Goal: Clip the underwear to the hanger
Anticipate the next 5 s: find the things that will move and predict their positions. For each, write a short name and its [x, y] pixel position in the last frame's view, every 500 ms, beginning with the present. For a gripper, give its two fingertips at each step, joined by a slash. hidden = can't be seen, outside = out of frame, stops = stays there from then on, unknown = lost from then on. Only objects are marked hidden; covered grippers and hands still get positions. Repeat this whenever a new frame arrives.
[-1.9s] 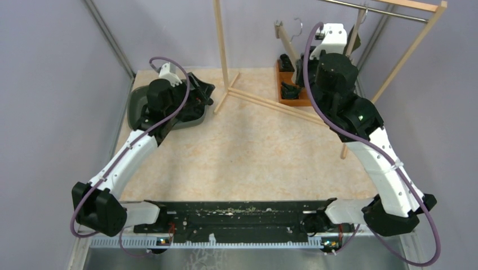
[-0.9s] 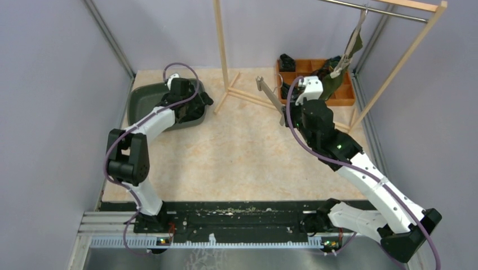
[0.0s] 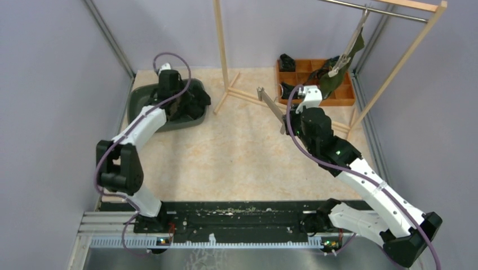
black underwear: [193, 102] [198, 100] [204, 99] [226, 102] [239, 107] [247, 114] [246, 124] [242, 130] stops
beige clip hanger: [273, 108] [275, 111] [277, 113] [282, 109] [285, 109] [288, 108] [290, 107] [289, 109] stops
robot's left gripper: [189, 94]/[189, 94] [189, 79]/[189, 79] [201, 82]/[201, 82] [218, 79]/[218, 79] [233, 88]/[233, 88] [240, 95]/[240, 95] [231, 88]/[236, 84] [223, 94]/[234, 89] [240, 127]/[254, 129] [244, 137]/[259, 141] [241, 142]/[253, 146]
robot's right gripper: [286, 116]/[288, 116] [287, 120]/[288, 120] [290, 121]/[291, 121] [295, 119]/[296, 119] [297, 118]/[299, 118] [301, 117]/[302, 117] [302, 117]/[303, 117] [301, 117]/[302, 117] [300, 119]/[302, 119] stops

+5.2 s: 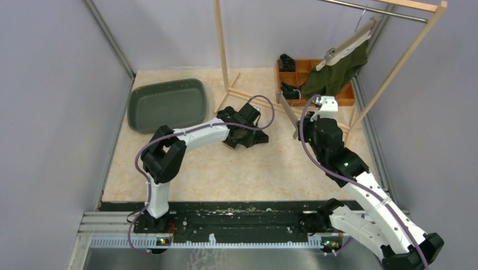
black underwear: [242, 130] [240, 126] [233, 114] [233, 117] [233, 118] [233, 118] [233, 118] [233, 118] [232, 121] stops
robot's left gripper: [245, 143]/[250, 145] [250, 120]/[250, 120] [220, 82]/[223, 82] [216, 103]/[231, 103] [234, 125]/[248, 129] [231, 140]/[243, 145] [232, 141]/[235, 142] [232, 134]/[232, 134] [231, 88]/[231, 88] [222, 155]/[222, 155] [234, 134]/[234, 134]

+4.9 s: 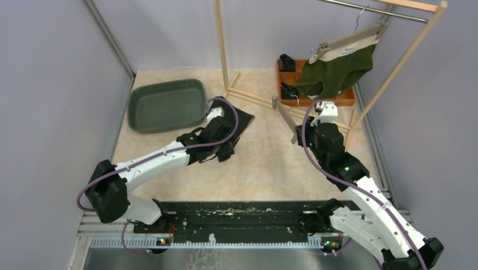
black underwear: [230, 125] [232, 123] [232, 131] [232, 135] [232, 135] [232, 135] [232, 135] [233, 135] [234, 134] stops
robot's left gripper: [231, 145]/[231, 145] [235, 141]/[235, 141] [237, 158]/[244, 156] [229, 140]/[244, 137] [228, 148]/[244, 148] [223, 149]/[239, 150] [227, 156]/[239, 157] [233, 152]/[236, 152] [236, 129]/[236, 129] [242, 139]/[244, 138] [244, 142]/[244, 142]

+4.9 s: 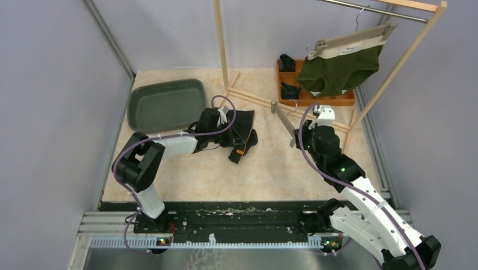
black underwear: [237, 133] [242, 130] [245, 128] [247, 127] [247, 127] [248, 127] [250, 127] [253, 127] stops
beige clip hanger: [284, 122] [277, 119] [270, 107] [263, 98] [260, 94] [259, 92] [258, 91] [258, 89] stops
robot's left gripper: [244, 142]/[244, 142] [251, 133]/[251, 133] [257, 119]/[257, 119] [263, 117]/[263, 117] [265, 117]/[265, 117] [266, 115]/[266, 115] [266, 114]/[266, 114] [268, 114]/[268, 114] [267, 112]/[267, 112] [267, 110]/[267, 110] [266, 108]/[266, 108]
robot's right gripper: [298, 130]/[299, 130] [293, 130]/[294, 130] [285, 120]/[286, 120] [279, 114]/[280, 114] [277, 110]/[278, 111] stops

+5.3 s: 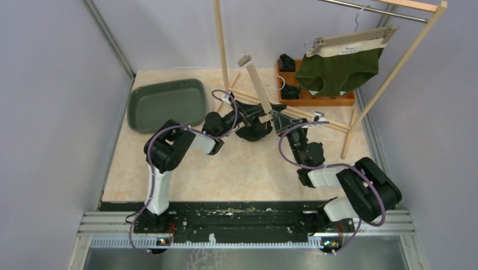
black underwear: [255, 125] [255, 125] [255, 125] [255, 125] [255, 125] [255, 125] [256, 126] [262, 130] [269, 136] [271, 141] [269, 142]
beige clip hanger: [257, 86] [257, 86] [257, 86] [257, 86] [255, 88] [254, 91] [252, 100] [255, 115] [260, 129] [263, 140] [261, 140]
robot's left gripper: [266, 107]/[266, 107] [267, 107]/[267, 107] [266, 107]/[266, 107] [266, 108]/[266, 108] [267, 110]/[267, 110] [267, 110]/[267, 110] [269, 111]/[269, 111] [269, 115]/[269, 115] [272, 147]/[272, 143] [261, 152]/[267, 148] [230, 145]/[242, 138]
robot's right gripper: [274, 110]/[274, 110] [274, 110]/[274, 110] [274, 110]/[275, 110] [274, 109]/[275, 110] [274, 109]/[274, 109] [273, 108]/[275, 108] [273, 107]/[276, 108] [282, 110]/[286, 111] [279, 111]/[293, 113] [273, 131]/[290, 131] [264, 135]/[280, 131]

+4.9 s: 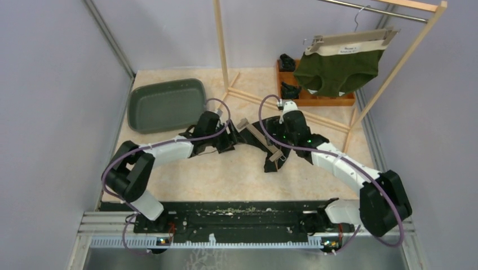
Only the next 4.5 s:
black underwear: [269, 142] [269, 142] [269, 142] [268, 143] [266, 144] [262, 144] [260, 144] stops
beige clip hanger: [261, 140] [260, 140] [259, 141] [259, 139] [258, 134] [257, 130] [255, 129] [253, 128] [254, 129] [254, 132]
robot's left gripper: [236, 148]/[247, 142] [224, 139]/[235, 133] [222, 141]/[233, 134] [223, 143]/[234, 136] [232, 136]/[241, 128] [241, 126]/[249, 118] [250, 123]/[256, 115] [256, 119]/[256, 119] [256, 117]/[256, 117] [260, 127]/[260, 127]
robot's right gripper: [266, 136]/[283, 133] [257, 136]/[271, 131] [256, 140]/[265, 137] [256, 139]/[263, 136] [261, 134]/[266, 132] [257, 129]/[262, 128] [253, 128]/[258, 128] [251, 128]/[255, 128] [262, 110]/[276, 110] [264, 109]/[276, 110]

